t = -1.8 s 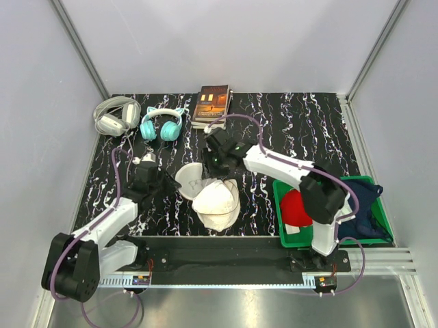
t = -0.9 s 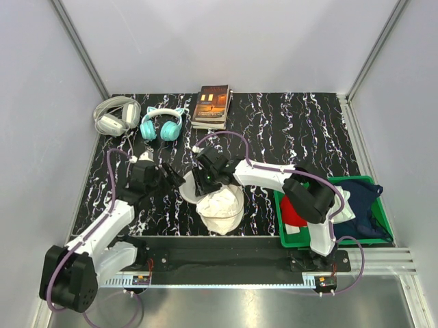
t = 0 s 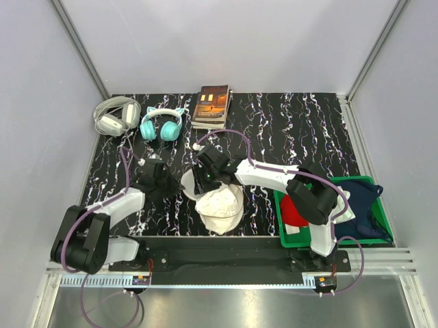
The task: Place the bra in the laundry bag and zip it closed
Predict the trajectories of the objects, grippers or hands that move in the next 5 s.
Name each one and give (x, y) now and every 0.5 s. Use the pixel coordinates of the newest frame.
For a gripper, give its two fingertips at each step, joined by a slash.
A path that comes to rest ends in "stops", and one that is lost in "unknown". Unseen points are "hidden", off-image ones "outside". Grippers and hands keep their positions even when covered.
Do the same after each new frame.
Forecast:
white mesh laundry bag: (213, 200) (210, 195) (211, 194) (212, 193) (211, 192) (211, 191) (210, 190) (209, 191) (209, 191) (206, 181) (204, 180)
white bra: (217, 202) (214, 203) (217, 207) (219, 209) (219, 209) (217, 208) (216, 203) (215, 199) (216, 198) (211, 185) (207, 182)
robot's left gripper: (183, 187)/(183, 187) (181, 172)/(181, 172) (181, 171)/(181, 171) (182, 171)/(182, 171) (184, 172)/(184, 172) (185, 169)/(185, 169) (184, 167)/(184, 167) (182, 169)/(182, 169) (182, 169)/(182, 169) (173, 163)/(173, 163) (175, 165)/(175, 165)
robot's right gripper: (196, 193)/(202, 191) (194, 193)/(200, 191) (200, 203)/(206, 202) (203, 196)/(212, 194) (214, 201)/(216, 200) (208, 204)/(208, 204) (203, 202)/(205, 202) (221, 195)/(241, 195) (233, 204)/(243, 205) (233, 184)/(233, 184) (223, 173)/(223, 173)

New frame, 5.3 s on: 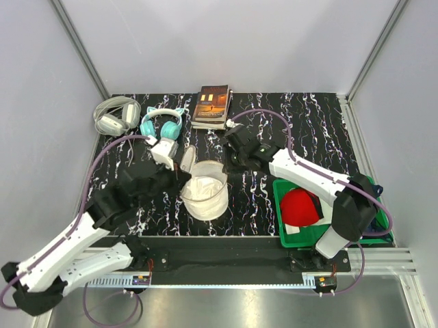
white mesh laundry bag: (204, 187) (213, 187) (214, 186) (214, 185) (215, 186) (217, 184) (214, 188) (214, 189) (214, 190) (215, 189) (223, 184)
white bra: (205, 189) (216, 187) hidden hidden hidden hidden hidden hidden hidden hidden hidden
robot's left gripper: (190, 174)/(190, 174) (213, 185)/(213, 185) (190, 161)/(211, 167) (185, 183)/(203, 181) (199, 178)/(207, 175) (204, 182)/(204, 182) (200, 188)/(200, 188) (202, 189)/(202, 189) (202, 190)/(202, 190) (192, 205)/(201, 194) (199, 208)/(211, 208)
robot's right gripper: (225, 170)/(225, 170) (227, 163)/(227, 163) (230, 164)/(230, 164) (227, 167)/(227, 167) (224, 170)/(224, 170) (225, 154)/(240, 155) (229, 185)/(242, 193) (216, 196)/(224, 206) (218, 199)/(225, 209) (222, 196)/(222, 197) (228, 184)/(228, 184)

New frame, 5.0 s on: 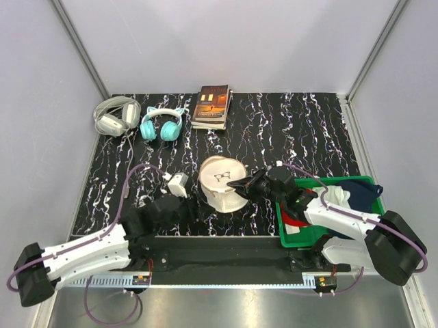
white mesh laundry bag: (224, 184) (224, 184) (225, 185) (230, 185) (231, 185) (231, 183) (223, 177) (223, 181) (226, 184) (226, 178) (220, 176)
robot's left gripper: (201, 208)/(214, 208) (205, 196)/(215, 196) (207, 189)/(207, 189) (201, 196)/(210, 197) (210, 189)/(220, 195) (219, 186)/(219, 186) (203, 181)/(203, 181) (219, 186)/(219, 186) (228, 192)/(228, 192) (207, 182)/(207, 182) (214, 189)/(214, 189)
robot's right gripper: (228, 184)/(228, 184) (230, 185)/(230, 185) (231, 187)/(231, 187) (236, 187)/(236, 187) (234, 183)/(234, 183) (234, 183)/(234, 183) (234, 174)/(234, 174) (240, 171)/(253, 181) (232, 179)/(237, 188) (239, 175)/(239, 175) (228, 162)/(234, 168)

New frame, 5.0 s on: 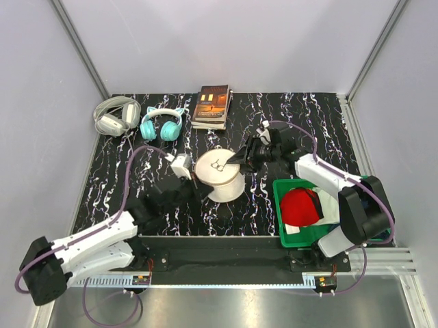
white mesh laundry bag: (220, 176) (226, 180) (225, 180) (217, 174) (225, 179) (231, 183) (232, 185) (226, 182) (209, 177) (215, 184) (217, 186)
robot's left gripper: (212, 187)/(212, 187) (223, 191)/(223, 191) (227, 194)/(227, 194) (195, 180)/(195, 180) (216, 189)/(216, 189) (223, 188)/(223, 188) (234, 194)/(234, 194) (208, 181)/(208, 181) (209, 185)/(209, 185) (224, 191)/(224, 191) (228, 193)/(228, 193)
robot's right gripper: (228, 162)/(233, 167) (243, 182)/(257, 191) (231, 184)/(234, 187) (235, 175)/(235, 175) (228, 166)/(237, 173) (243, 185)/(253, 195) (233, 181)/(237, 191) (237, 181)/(237, 181) (220, 164)/(227, 172) (239, 185)/(249, 197) (229, 178)/(232, 184)

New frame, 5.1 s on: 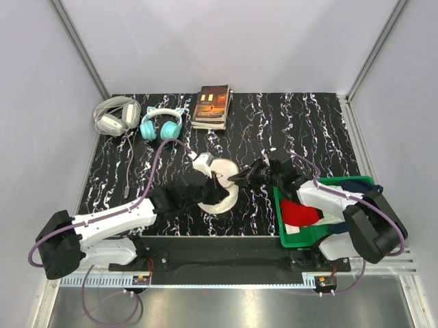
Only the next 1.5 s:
robot's left gripper: (228, 193)/(228, 193) (207, 180)/(207, 180) (192, 180)/(192, 180) (175, 182)/(188, 180)
robot's right gripper: (229, 180)/(229, 180) (225, 175)/(225, 175) (235, 176)/(235, 176) (239, 169)/(245, 177)

